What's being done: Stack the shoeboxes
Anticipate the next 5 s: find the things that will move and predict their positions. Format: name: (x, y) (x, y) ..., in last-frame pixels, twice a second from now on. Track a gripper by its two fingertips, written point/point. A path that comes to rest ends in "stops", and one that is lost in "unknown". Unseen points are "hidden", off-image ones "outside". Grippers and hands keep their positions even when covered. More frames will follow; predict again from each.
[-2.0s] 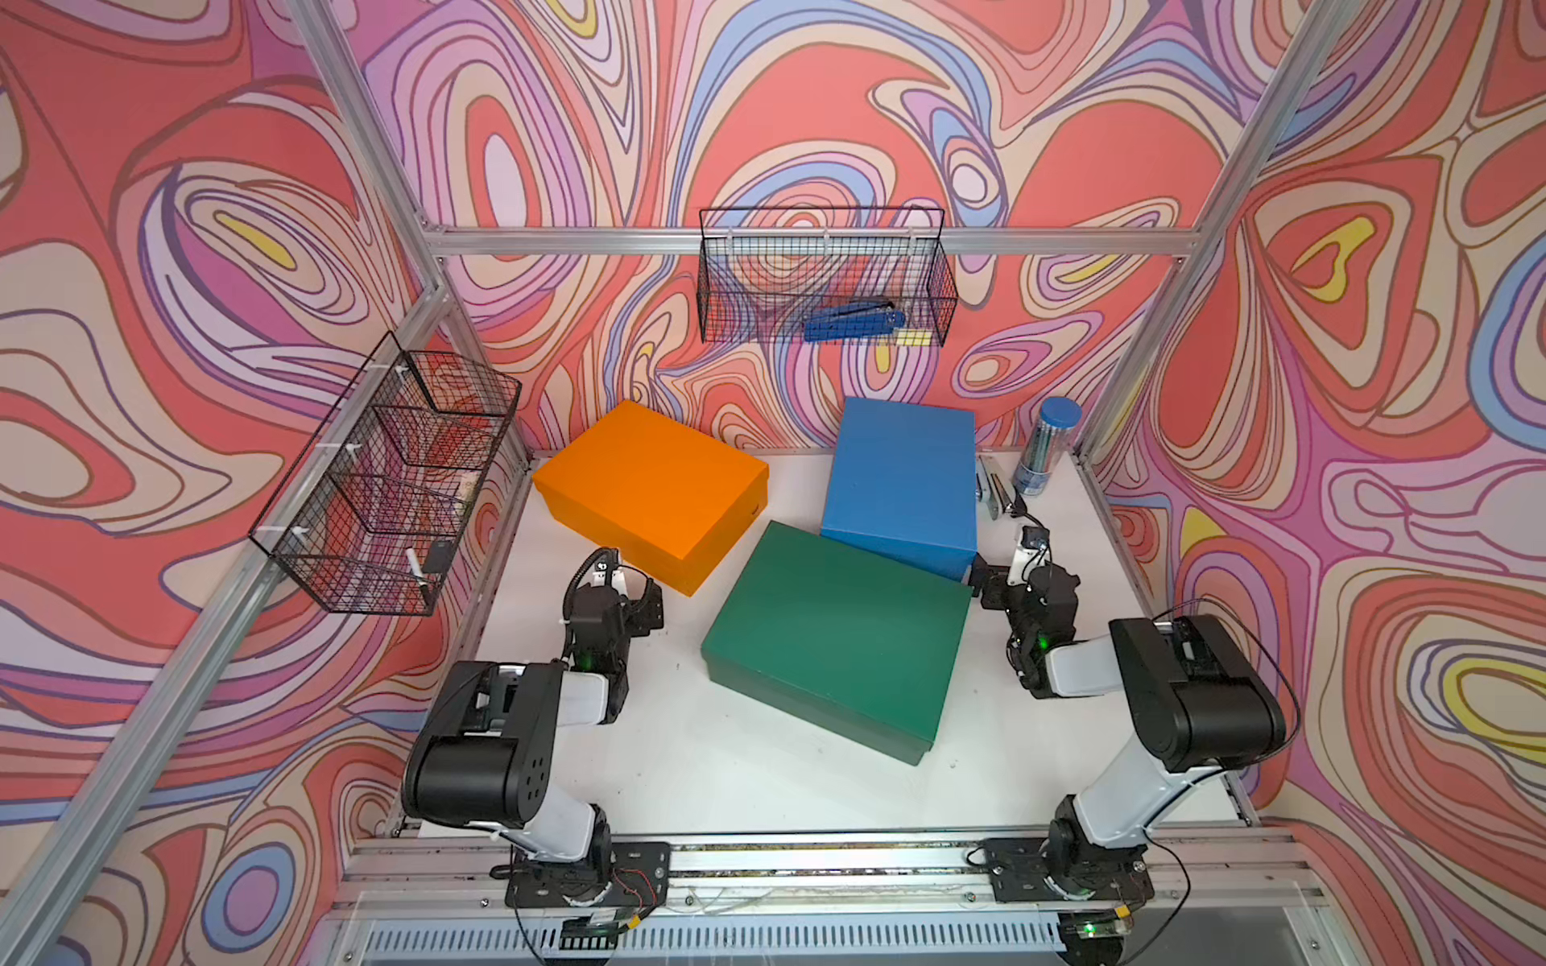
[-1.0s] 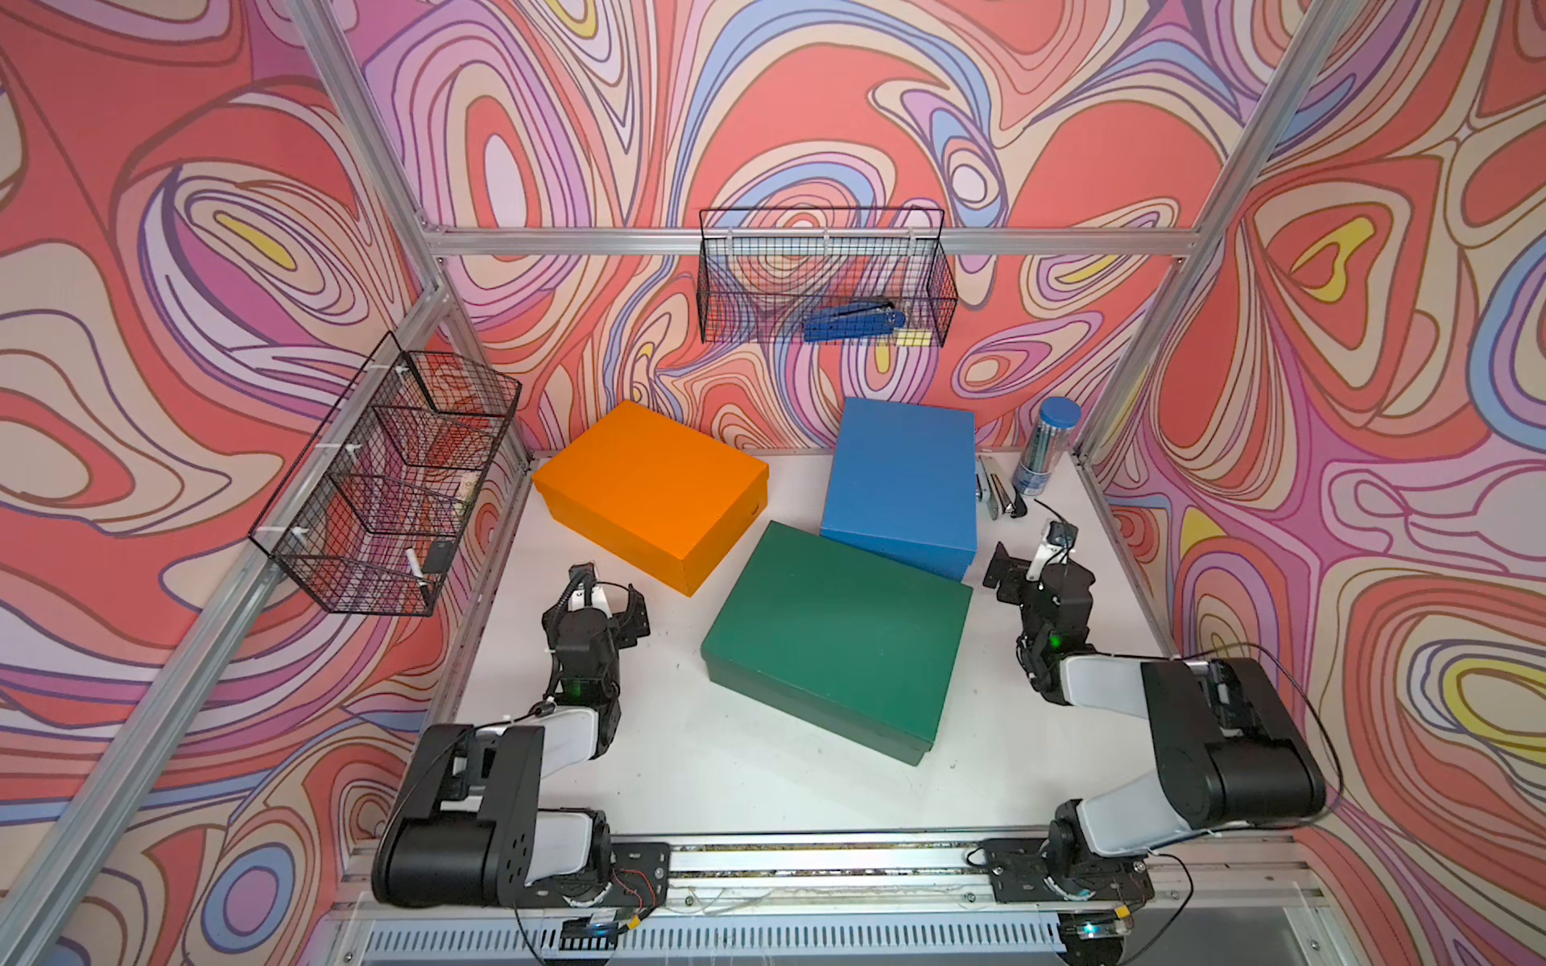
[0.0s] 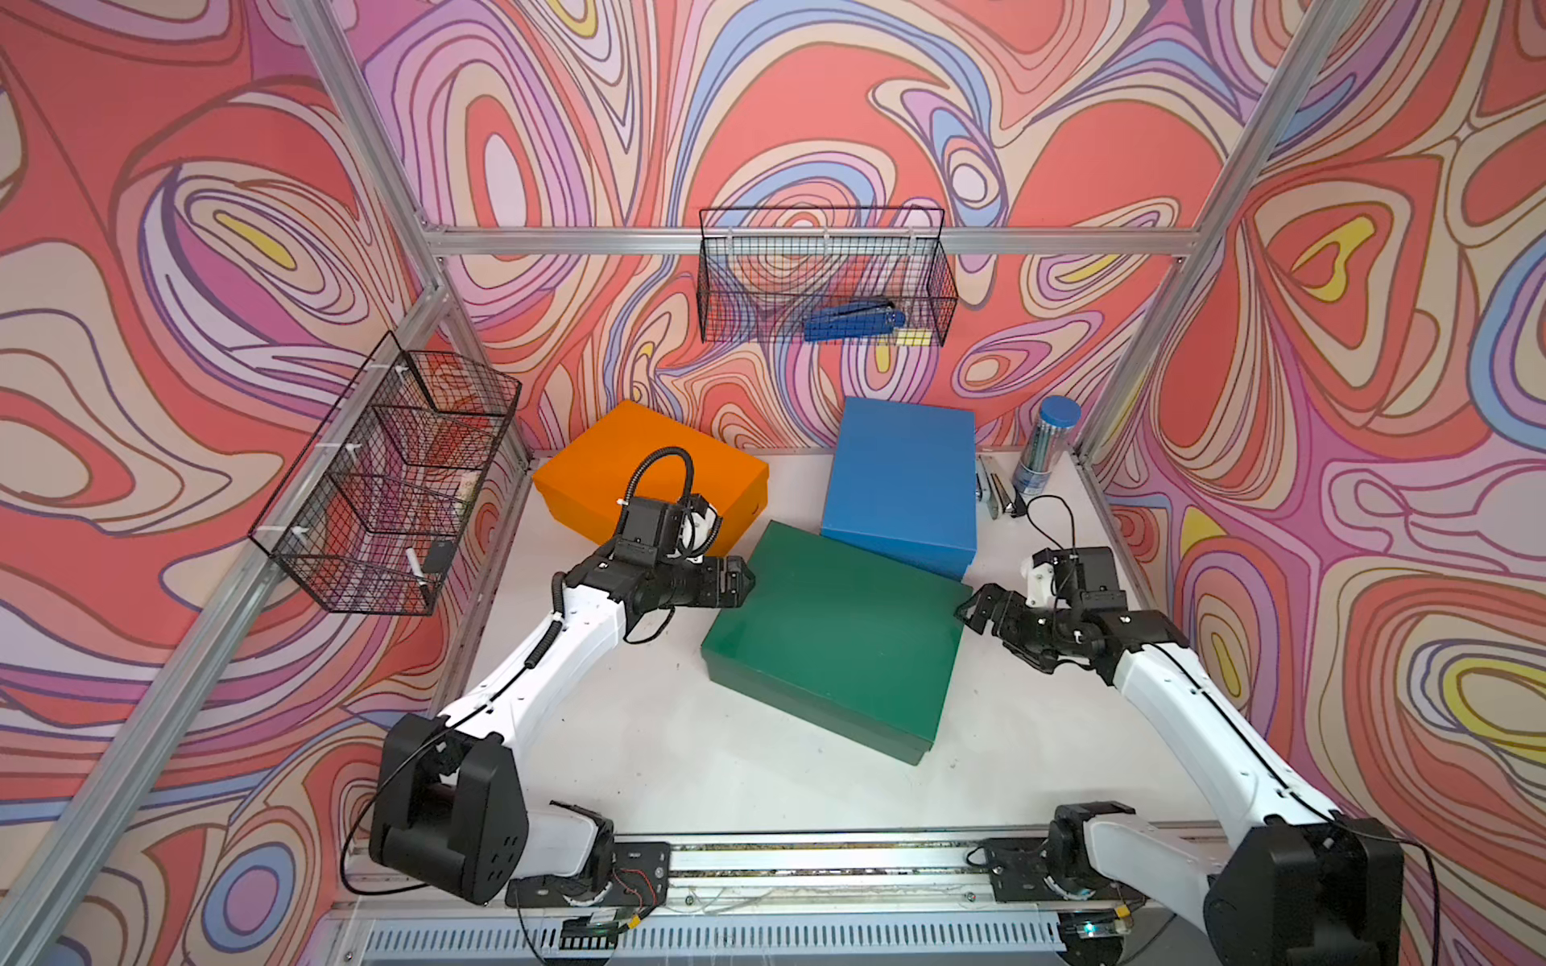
blue shoebox: (901, 490) (901, 490) (901, 490) (901, 490) (901, 490) (901, 490) (901, 490) (901, 490) (899, 490) (905, 484) (912, 460)
robot's left gripper: (704, 580)/(753, 580) (711, 616)/(761, 611) (715, 662)/(764, 658) (703, 678)/(752, 670) (665, 653)/(729, 646) (719, 546)/(783, 548) (787, 505)/(842, 499) (801, 501)/(851, 489) (826, 504)/(872, 488) (832, 500)/(877, 480) (835, 468)/(881, 447)
robot's right gripper: (957, 612)/(1003, 641) (916, 611)/(958, 637) (904, 597)/(945, 620) (887, 584)/(926, 603) (905, 567)/(956, 582) (966, 511)/(1017, 534) (949, 498)/(990, 524) (938, 486)/(972, 514) (935, 480)/(964, 510) (943, 467)/(965, 500) (958, 434)/(974, 469)

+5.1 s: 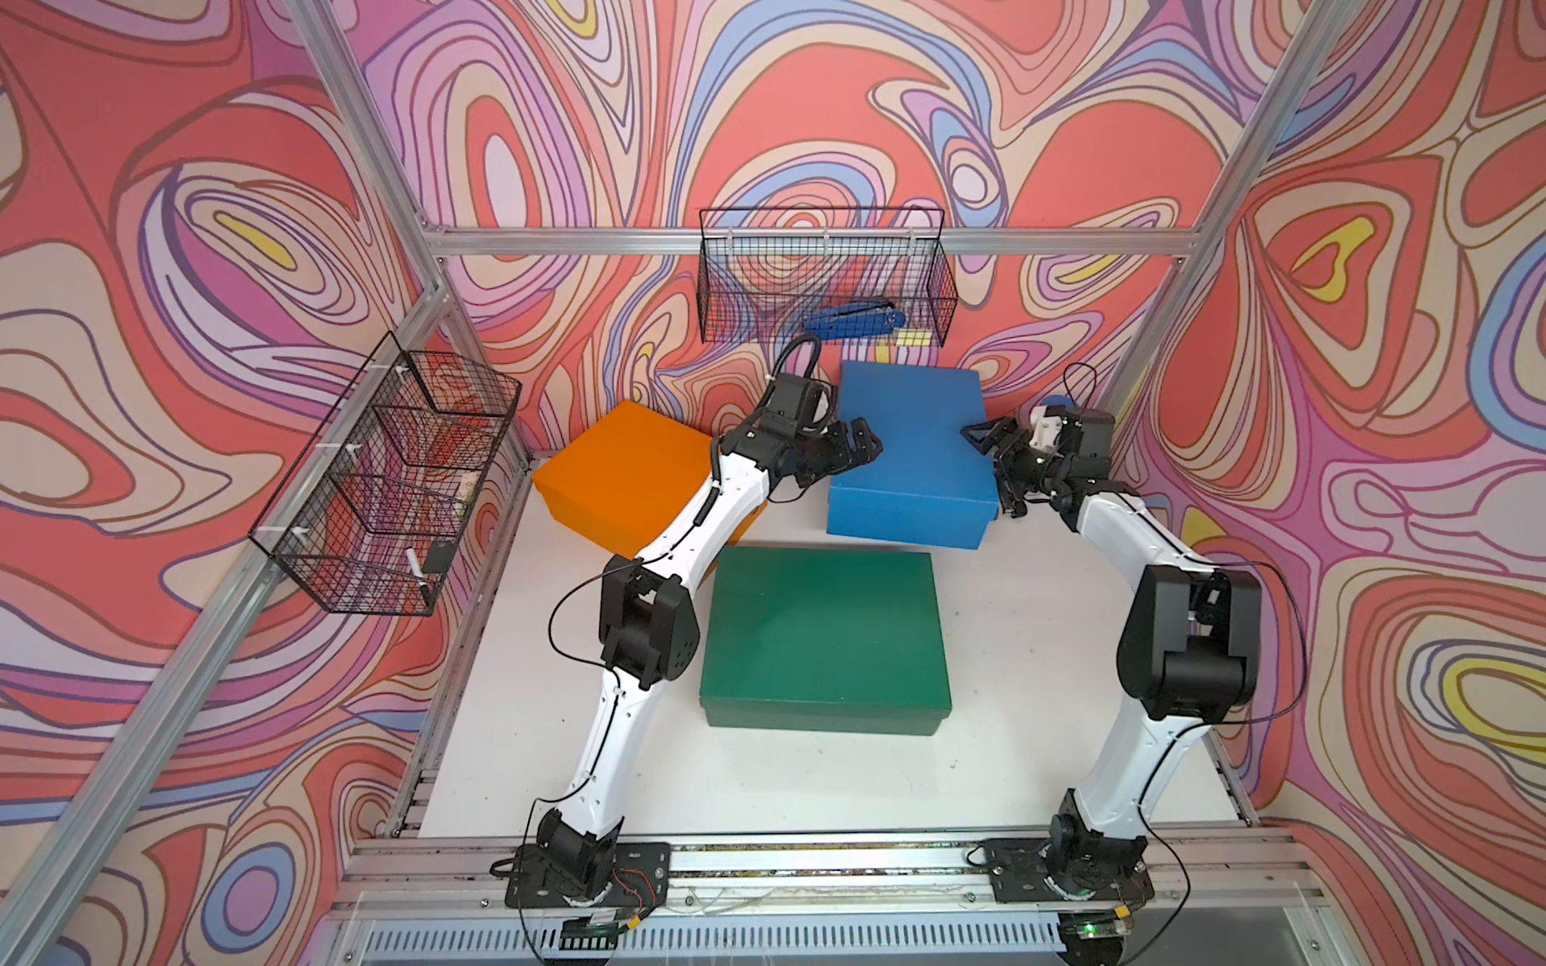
blue shoebox: (913, 454) (916, 473) (889, 526) (868, 534) (848, 541) (843, 541) (843, 541) (841, 541) (829, 547) (801, 552) (795, 553)
robot's left gripper: (837, 466)/(884, 446) (836, 468)/(885, 451) (810, 497)/(862, 488) (786, 506)/(838, 502) (750, 507)/(809, 512) (717, 547)/(779, 558) (714, 548)/(775, 558) (710, 549)/(772, 557) (703, 553)/(766, 557) (662, 577)/(729, 570) (646, 622)/(713, 611)
robot's right gripper: (961, 429)/(977, 464) (970, 426)/(990, 463) (931, 498)/(967, 533) (894, 559)/(936, 591) (872, 567)/(913, 598) (870, 570)/(918, 600) (933, 513)/(989, 537) (948, 447)/(994, 464) (921, 452)/(949, 463) (924, 486)/(947, 495) (922, 455)/(949, 462)

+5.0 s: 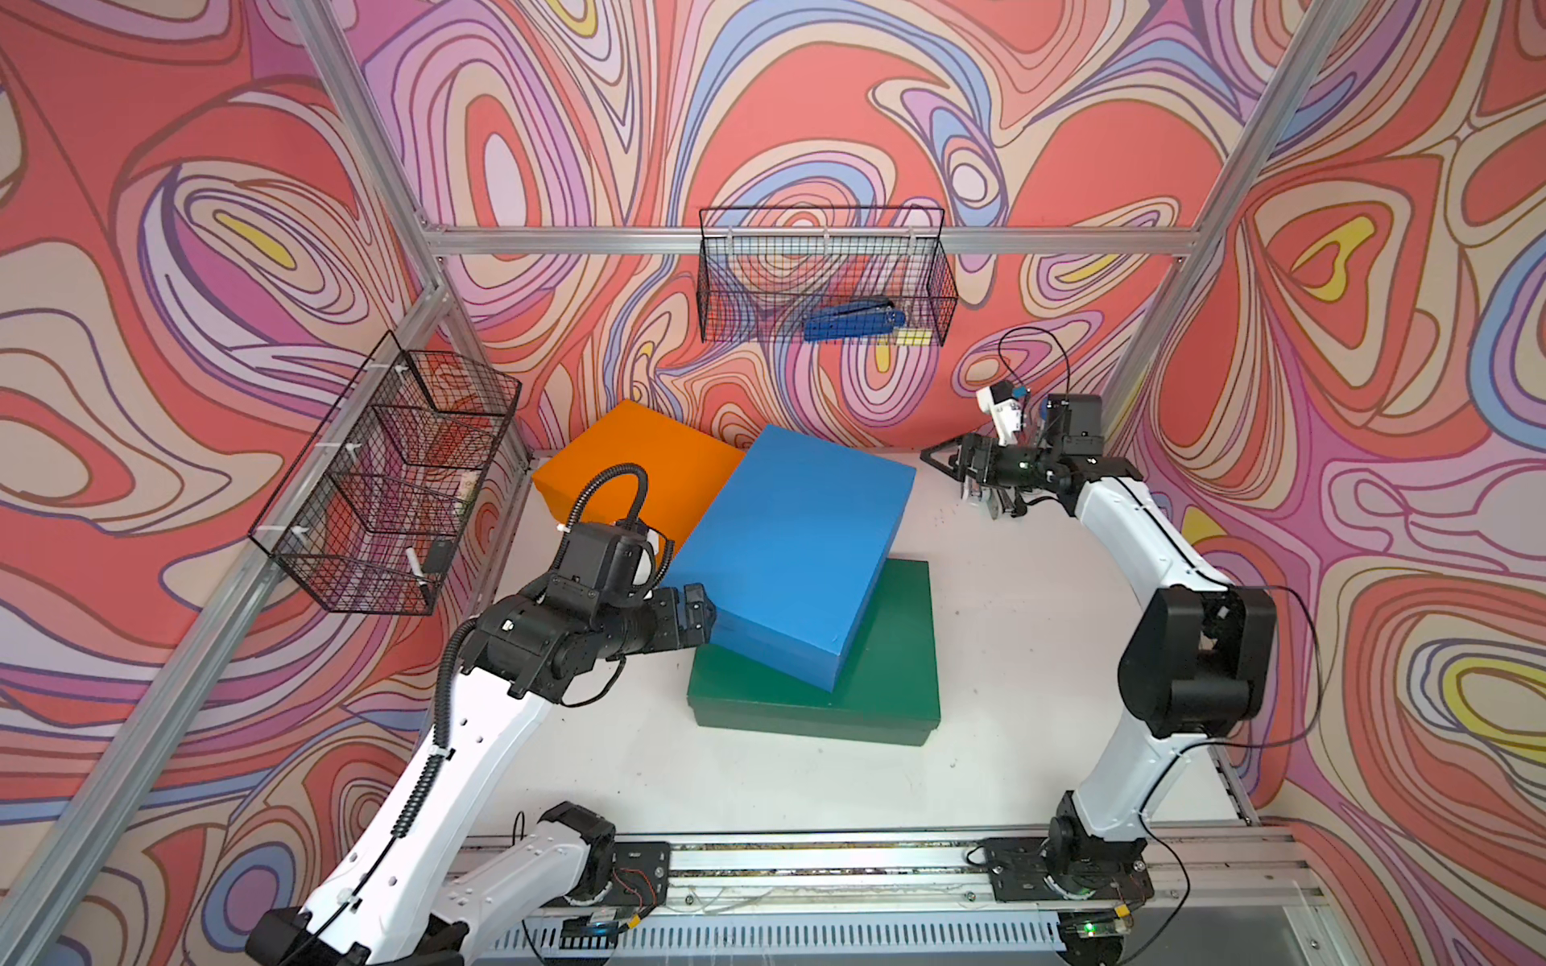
blue shoebox: (795, 553) (795, 553) (807, 560) (812, 586) (815, 585) (817, 597) stops
robot's left gripper: (646, 622)/(713, 611) (663, 628)/(726, 614) (673, 605)/(736, 599) (667, 569)/(731, 568) (670, 577)/(733, 575) (696, 544)/(756, 545) (684, 553)/(743, 554) (696, 564)/(752, 563) stops
robot's right gripper: (922, 455)/(949, 462) (863, 448)/(884, 452) (874, 489)/(895, 493) (893, 573)/(926, 574) (888, 557)/(926, 562) (905, 616)/(947, 625) (900, 589)/(943, 599) (902, 609)/(942, 621) stops

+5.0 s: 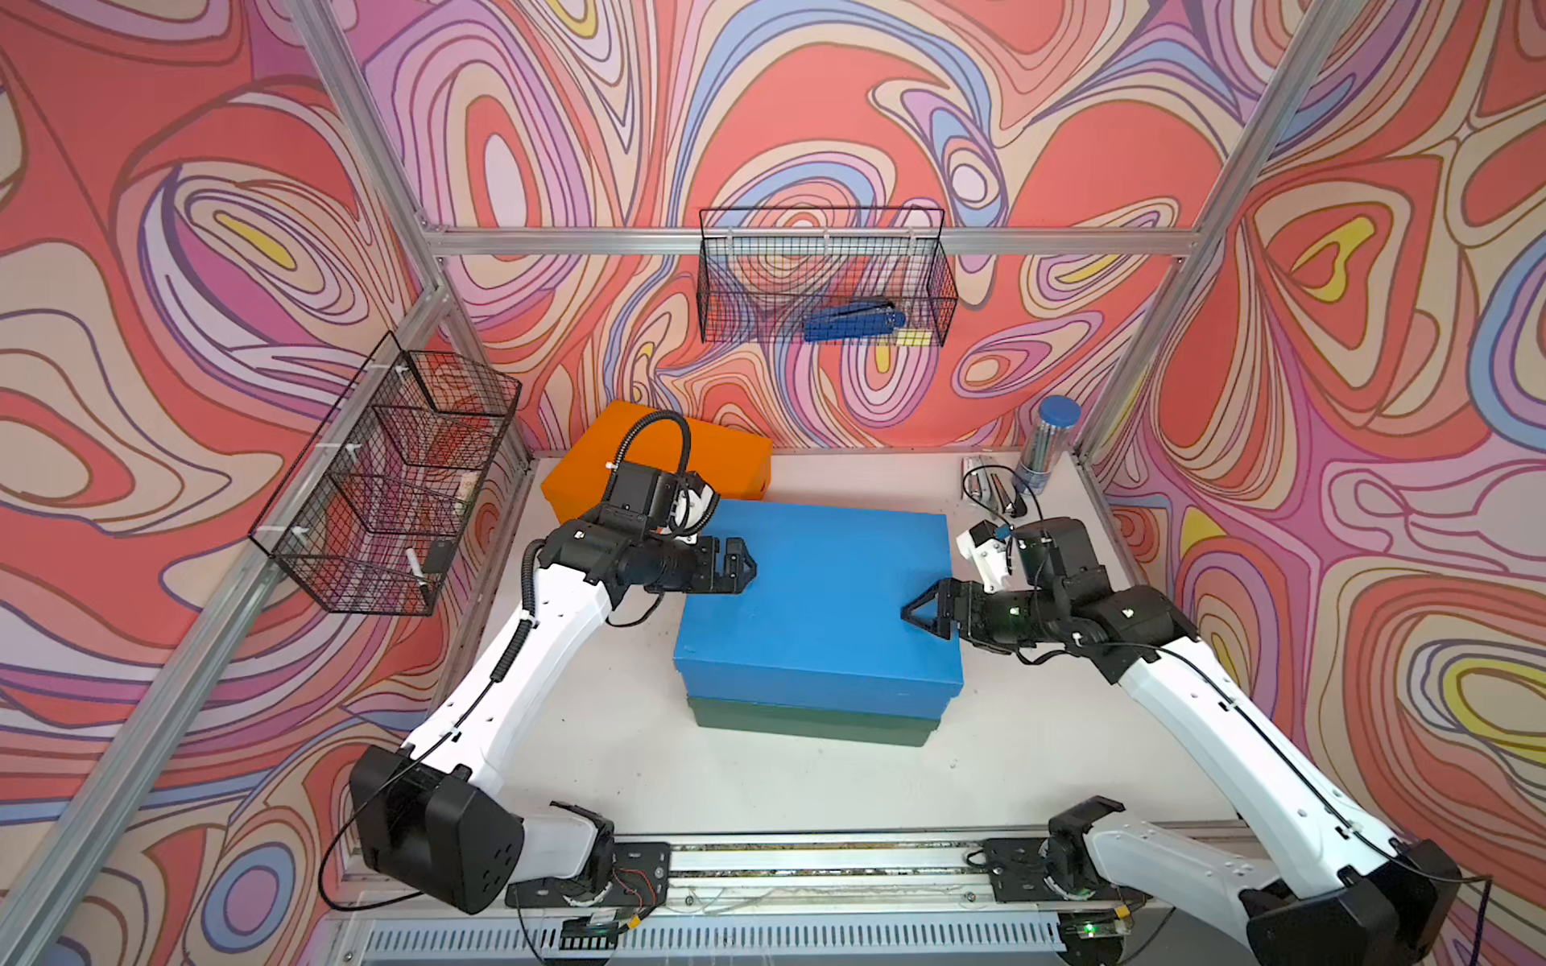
robot's left gripper: (697, 572)/(755, 571) (677, 545)/(737, 541) (642, 586)/(669, 574) (666, 649)/(675, 642) (695, 673)/(702, 668) (700, 679)/(707, 674) (640, 656)/(667, 639) (611, 557)/(653, 522) (613, 540)/(649, 499) (621, 530)/(645, 494) (681, 519)/(697, 492)
robot's right gripper: (904, 613)/(945, 626) (910, 589)/(959, 602) (992, 543)/(1002, 550) (955, 615)/(956, 616) (935, 612)/(936, 613) (935, 612)/(936, 613) (951, 594)/(969, 611) (954, 550)/(987, 577) (948, 529)/(983, 557) stops

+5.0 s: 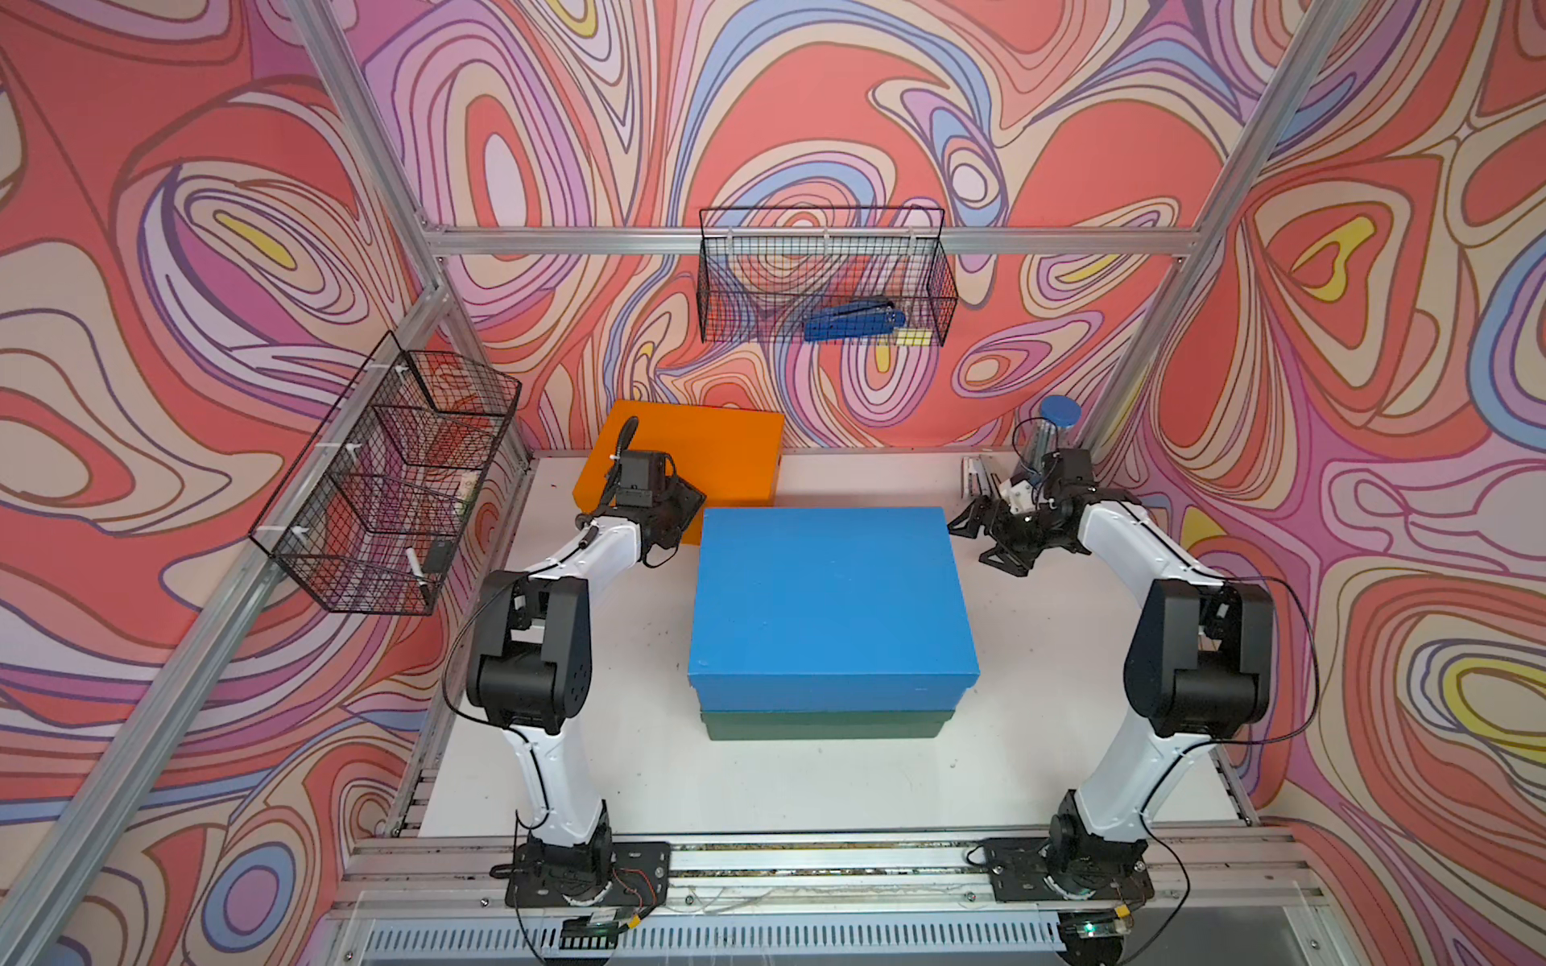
orange shoebox: (681, 473) (684, 473) (684, 473) (684, 473) (684, 473) (684, 473) (685, 473) (694, 472) (721, 472) (773, 474) (800, 476)
robot's left gripper: (680, 519)/(697, 492) (631, 483)/(678, 452) (582, 483)/(635, 463) (591, 484)/(642, 465) (628, 481)/(676, 462) (603, 483)/(657, 469) (566, 474)/(621, 460) (570, 487)/(623, 473) (618, 491)/(666, 479) (702, 500)/(749, 494) (689, 479)/(733, 463)
robot's right gripper: (948, 530)/(980, 559) (948, 508)/(980, 535) (948, 498)/(978, 525) (947, 499)/(977, 527) (946, 496)/(975, 523) (945, 498)/(974, 525) (943, 511)/(972, 539) (943, 511)/(972, 539) (944, 473)/(971, 498) (916, 452)/(943, 478) (880, 460)/(908, 485)

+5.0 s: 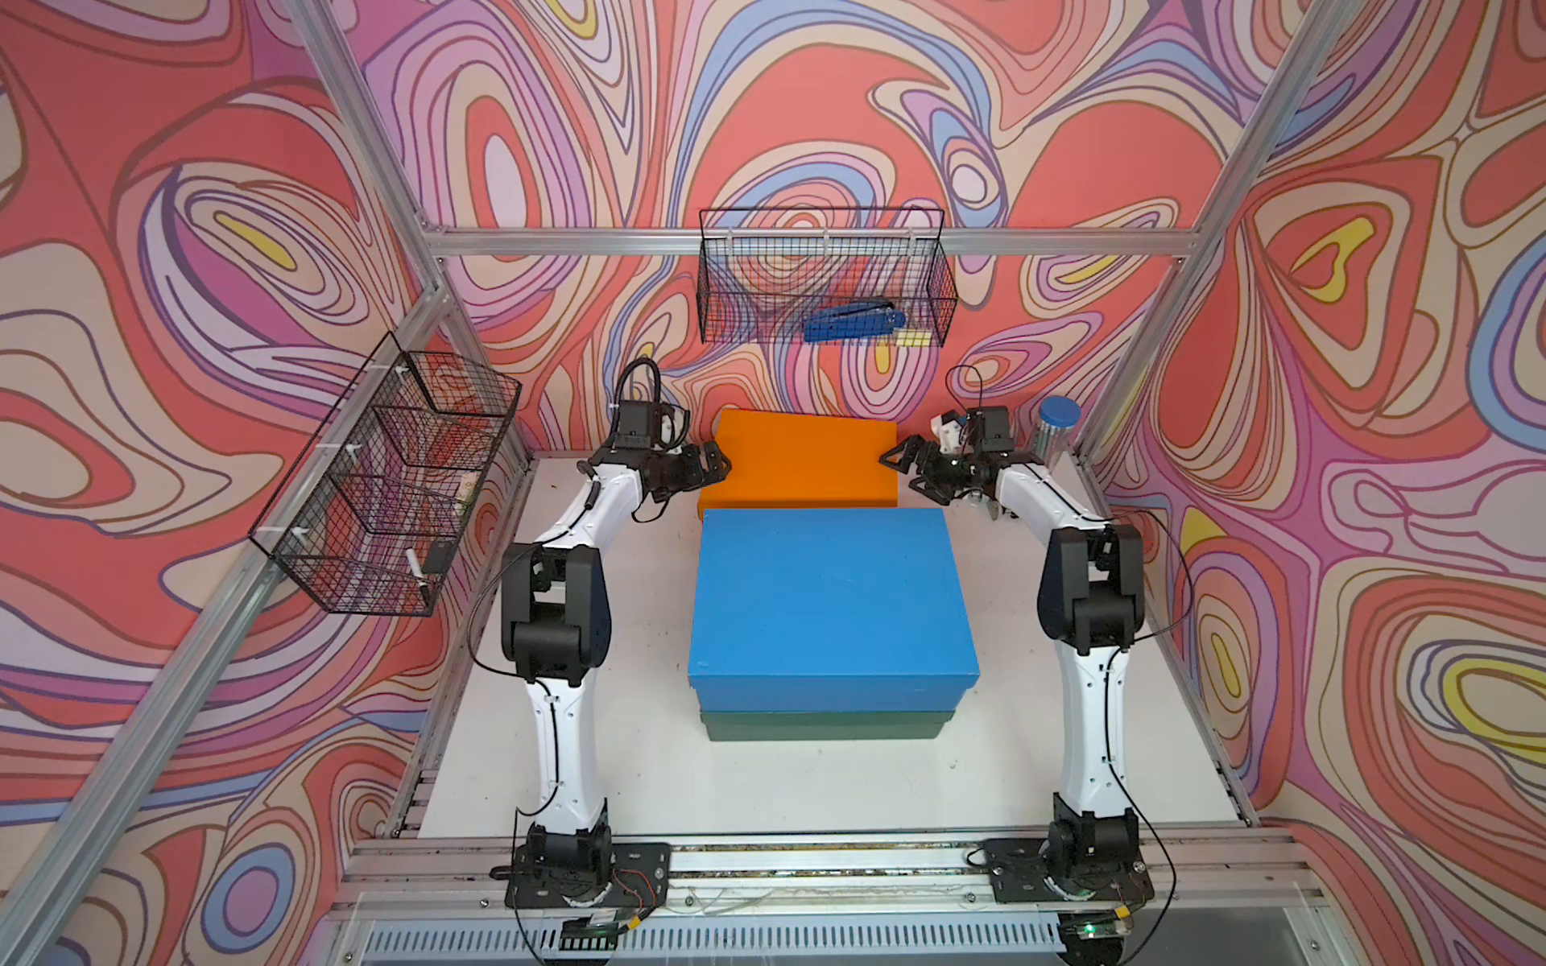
orange shoebox: (800, 476) (802, 476) (808, 473) (812, 460) (815, 450) (817, 431) (822, 414) (824, 424) (826, 436) (825, 467) (831, 493)
robot's left gripper: (688, 481)/(731, 465) (709, 499)/(748, 479) (717, 493)/(748, 470) (714, 453)/(744, 425) (711, 443)/(741, 414) (708, 430)/(738, 401) (710, 421)/(740, 392) (710, 431)/(743, 403) (700, 454)/(736, 428) (690, 492)/(732, 469) (699, 536)/(743, 522)
robot's right gripper: (882, 458)/(910, 483) (868, 462)/(892, 487) (871, 449)/(891, 475) (876, 430)/(892, 458) (880, 415)/(896, 443) (890, 384)/(904, 412) (898, 364)/(912, 392) (908, 367)/(924, 394) (909, 394)/(927, 419) (913, 425)/(934, 447) (921, 459)/(944, 480)

